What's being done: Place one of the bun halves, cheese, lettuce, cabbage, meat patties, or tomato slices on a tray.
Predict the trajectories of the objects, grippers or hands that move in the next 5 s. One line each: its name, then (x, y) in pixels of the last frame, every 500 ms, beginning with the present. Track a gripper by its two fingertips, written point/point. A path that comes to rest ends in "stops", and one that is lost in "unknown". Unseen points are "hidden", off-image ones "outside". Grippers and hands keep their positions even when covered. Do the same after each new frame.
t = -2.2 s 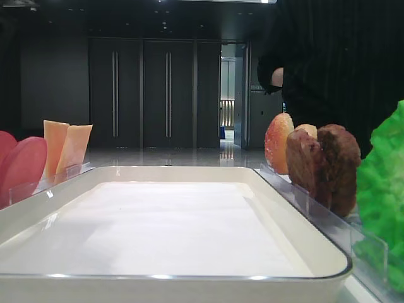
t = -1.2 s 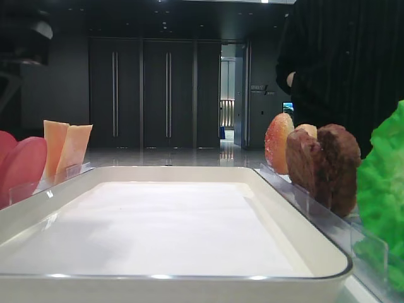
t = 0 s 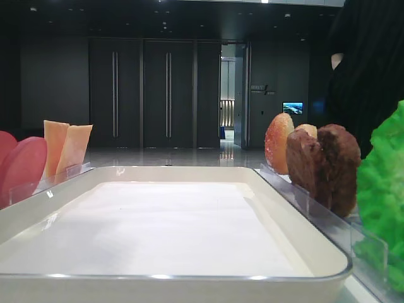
toasted bottom bun half: hidden (32, 87) (103, 85) (148, 123) (161, 156) (173, 185) (176, 193) (168, 197) (153, 212) (145, 232) (145, 232)
black robot gripper: outside outside (107, 59)/(72, 58) (149, 96)/(119, 100) (161, 129)/(133, 136) (172, 158)/(145, 168) (173, 167)/(147, 179) (164, 165)/(126, 184) (129, 151)/(72, 173) (84, 132)/(25, 148) outside

